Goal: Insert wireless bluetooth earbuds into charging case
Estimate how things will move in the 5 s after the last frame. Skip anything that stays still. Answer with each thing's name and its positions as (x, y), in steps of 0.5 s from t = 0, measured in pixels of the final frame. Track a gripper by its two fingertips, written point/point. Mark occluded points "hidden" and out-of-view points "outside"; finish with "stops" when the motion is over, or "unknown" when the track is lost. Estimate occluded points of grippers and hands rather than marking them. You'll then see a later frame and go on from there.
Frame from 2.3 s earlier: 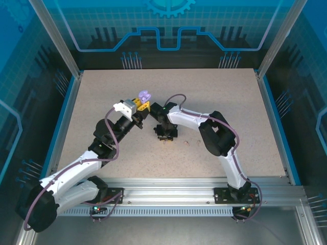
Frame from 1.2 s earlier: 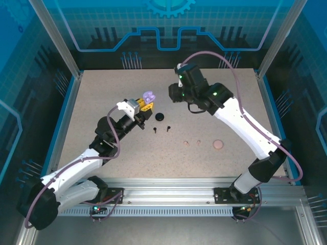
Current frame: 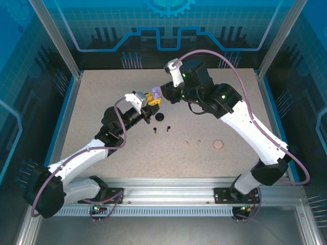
purple charging case: (157, 93) (157, 93) (157, 93) (158, 94) (158, 94) (158, 94) (159, 94) (158, 94) (159, 94) (164, 97) (169, 100)
robot's left gripper: (156, 94)/(159, 97) (157, 94)/(160, 97) (157, 95)/(160, 98) (157, 95)/(160, 98) (158, 95)/(161, 98) (158, 96)/(161, 99) (158, 96)/(161, 99) (158, 96)/(161, 99) (158, 96)/(161, 98) (162, 99)/(165, 102) (168, 101)/(171, 104)
robot's right gripper: (164, 86)/(168, 84) (160, 89)/(164, 87) (160, 85)/(164, 84) (161, 84)/(164, 83) (161, 88)/(164, 87) (161, 89)/(164, 88) (161, 89)/(164, 88) (160, 89)/(165, 87) (160, 86)/(172, 84) (170, 71)/(179, 72) (165, 87)/(168, 87)

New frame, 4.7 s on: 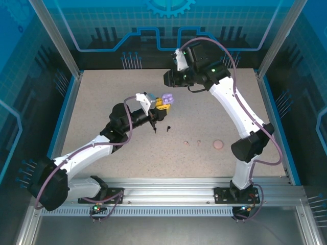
purple charging case: (168, 100) (169, 100) (160, 100) hidden (139, 109) (138, 109) (137, 109) (137, 109) hidden hidden hidden
robot's left gripper: (167, 101)/(169, 104) (169, 101)/(171, 104) (162, 99)/(165, 100) (143, 104)/(145, 103) (141, 109)/(144, 108) (132, 110)/(139, 108) (121, 99)/(135, 95) (129, 97)/(144, 95) (139, 105)/(154, 102) (140, 105)/(155, 101) (137, 103)/(152, 100)
robot's right gripper: (165, 79)/(170, 80) (170, 92)/(173, 92) (188, 91)/(197, 94) (190, 118)/(199, 121) (189, 118)/(198, 121) (190, 119)/(201, 123) (194, 120)/(208, 124) (211, 127)/(226, 134) (218, 136)/(228, 148) (214, 136)/(224, 147) (215, 138)/(224, 148)

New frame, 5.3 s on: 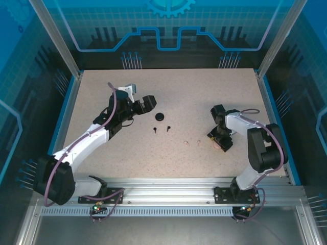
pink charging case: (218, 144) (216, 143) (213, 140) (189, 129) (177, 123) (165, 117) stops
robot's left gripper: (139, 102)/(154, 99) (139, 103)/(154, 99) (135, 109)/(150, 103) (137, 123)/(150, 119) (146, 124)/(155, 120) (153, 124)/(160, 121) (158, 122)/(164, 120) (160, 119)/(165, 117) (162, 117)/(165, 116) stops
robot's right gripper: (215, 140)/(223, 149) (215, 140)/(221, 146) (214, 137)/(219, 142) (187, 125)/(193, 129) (172, 119)/(177, 124) (164, 112)/(169, 118) (163, 113)/(168, 119) (162, 113)/(167, 119) (162, 113)/(167, 119) (162, 111)/(168, 120) (181, 100)/(190, 110)

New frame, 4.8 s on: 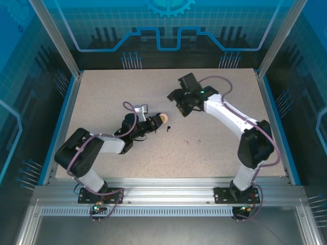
pink charging case: (163, 118) (166, 115) (168, 114) (168, 114) (169, 114) (169, 113) (169, 113) (168, 112) (171, 109) (176, 106) (176, 108)
robot's left gripper: (162, 118)/(164, 117) (164, 114)/(166, 113) (168, 112)/(169, 112) (168, 113)/(169, 113) (168, 114)/(169, 114) (168, 112)/(169, 112) (168, 112)/(169, 112) (168, 112)/(169, 112) (164, 112)/(170, 112) (155, 104)/(164, 106) (163, 108)/(170, 111)
robot's right gripper: (172, 99)/(180, 109) (182, 111)/(192, 116) (173, 115)/(181, 114) (171, 113)/(179, 112) (179, 110)/(186, 111) (175, 112)/(180, 113) (172, 113)/(176, 113) (172, 113)/(172, 113) (174, 108)/(174, 108) (183, 108)/(184, 108) (185, 110)/(185, 110)

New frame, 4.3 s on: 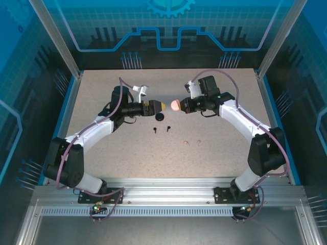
pink charging case: (176, 105) (176, 107) (177, 109) (176, 110) (176, 110) (176, 110) (173, 110) (163, 105) (153, 99) (147, 95) (147, 96)
robot's left gripper: (157, 106)/(165, 106) (158, 107)/(167, 110) (171, 110)/(176, 112) (175, 112)/(178, 113) (176, 113)/(178, 114) (176, 114)/(177, 114) (172, 113)/(173, 113) (161, 108)/(163, 109) (153, 100)/(155, 102) (147, 97)/(149, 99) (147, 97)/(149, 99)
robot's right gripper: (181, 106)/(181, 106) (185, 109)/(185, 109) (183, 109)/(184, 109) (181, 108)/(181, 108) (181, 108)/(181, 108) (181, 108)/(181, 108) (185, 102)/(190, 100) (189, 113)/(197, 113) (185, 137)/(193, 135) (184, 142)/(191, 140) (184, 141)/(190, 139)

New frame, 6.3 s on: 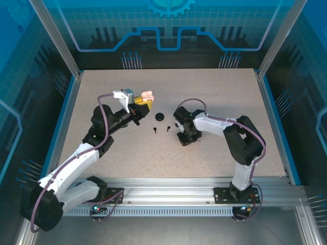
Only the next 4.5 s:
pink charging case: (148, 97) (152, 100) (156, 102) (160, 102) (164, 98) (168, 94) stops
robot's left gripper: (147, 98)/(150, 100) (149, 103)/(151, 105) (153, 104)/(156, 107) (163, 102)/(166, 105) (169, 93)/(172, 96) stops
robot's right gripper: (186, 142)/(189, 141) (185, 137)/(187, 136) (179, 101)/(181, 100) (177, 88)/(180, 87) (175, 87)/(177, 86) (172, 87)/(174, 85) (172, 89)/(174, 88) (170, 89)/(172, 88) (172, 91)/(174, 90) (173, 91)/(174, 91)

